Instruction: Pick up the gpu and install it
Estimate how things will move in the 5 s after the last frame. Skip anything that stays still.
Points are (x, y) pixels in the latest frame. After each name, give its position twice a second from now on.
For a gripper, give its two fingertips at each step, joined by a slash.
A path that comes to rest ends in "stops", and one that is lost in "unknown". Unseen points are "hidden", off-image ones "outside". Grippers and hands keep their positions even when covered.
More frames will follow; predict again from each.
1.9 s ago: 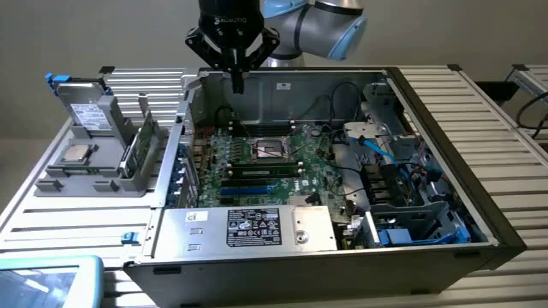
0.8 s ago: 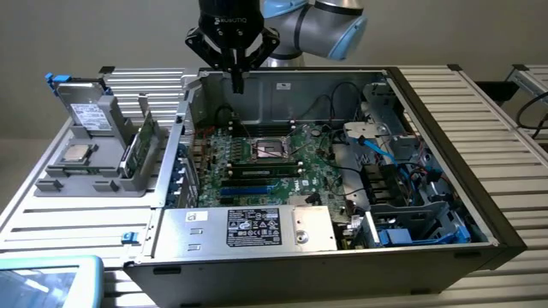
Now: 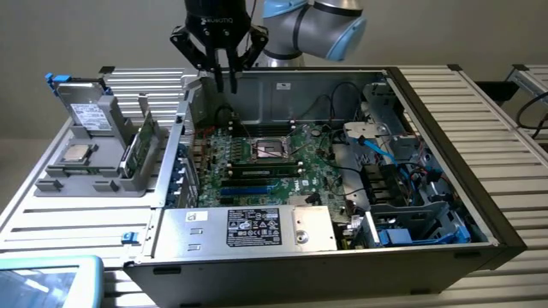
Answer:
gripper: (232, 89)/(224, 89) (224, 89)/(205, 89) (212, 90)/(191, 90) (199, 90)/(178, 90) (185, 90)/(165, 90) (172, 90)/(152, 89) (158, 89)/(138, 89) (145, 90)/(125, 89) (131, 90)/(111, 90) (119, 90)/(99, 90) (119, 90)/(99, 90)

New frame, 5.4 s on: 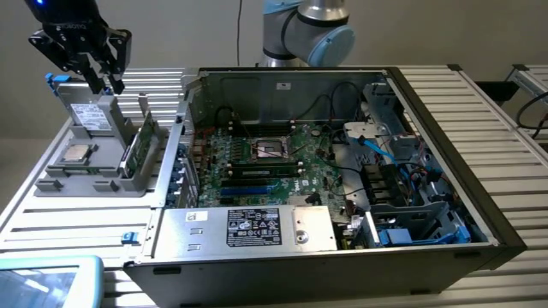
gripper: (119, 90)/(99, 90) (119, 90)/(99, 90) (119, 90)/(99, 90) (119, 90)/(99, 90) (121, 94)/(101, 94) (123, 99)/(103, 99) (125, 103)/(105, 103) (127, 107)/(107, 107) (128, 111)/(109, 111) (130, 115)/(111, 115) (131, 119)/(112, 119)

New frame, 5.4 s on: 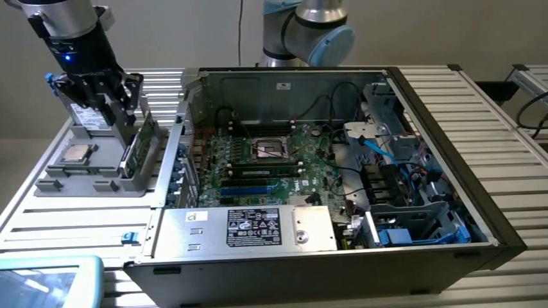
gripper: (131, 122)/(113, 122) (132, 126)/(114, 126) (134, 130)/(116, 130) (135, 135)/(117, 134) (137, 139)/(120, 138) (141, 143)/(124, 142) stops

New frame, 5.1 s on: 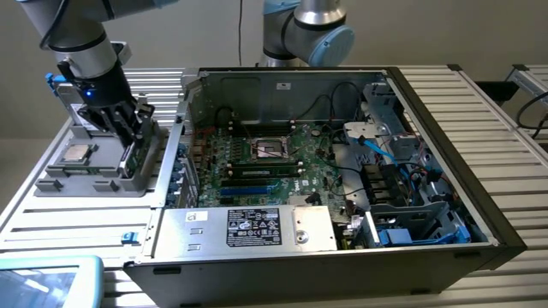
green graphics card: (139, 145) (139, 145) (139, 145) (137, 142) (133, 137) (130, 129) (126, 120) (122, 110) (117, 101) (113, 92) (109, 83)
gripper: (140, 144)/(128, 144) (139, 145)/(130, 145) (139, 145)/(130, 145) (138, 143)/(130, 143) (135, 134)/(125, 133) (131, 125)/(121, 124) (127, 115)/(117, 114) (122, 105)/(113, 105) (118, 95)/(108, 94) (114, 86)/(104, 86) (110, 77)/(99, 77)

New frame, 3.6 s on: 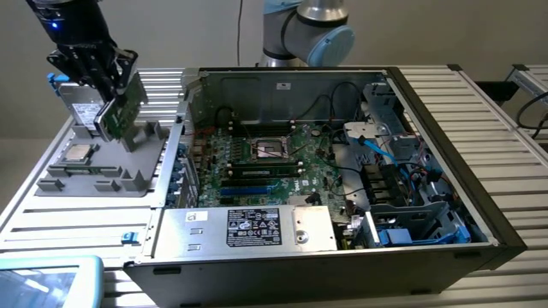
green graphics card: (121, 109) (117, 100) (113, 91) (109, 82) (105, 75) (103, 71) (101, 67) (99, 64) stops
gripper: (122, 103)/(112, 102) (117, 93)/(107, 92) (113, 84)/(103, 84) (109, 75)/(99, 75) (105, 65)/(94, 65) (101, 56)/(89, 55) (99, 52)/(88, 51) stops

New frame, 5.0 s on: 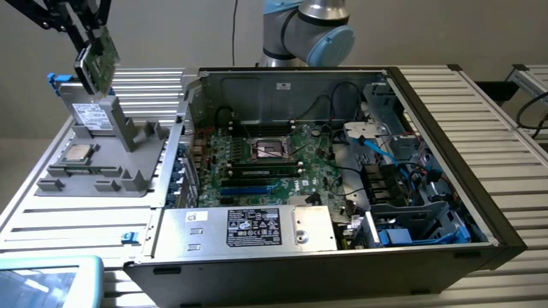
green graphics card: (97, 61) (96, 61) (96, 61) (95, 61) (94, 60) (92, 59) (91, 59) (89, 58) (87, 58) stops

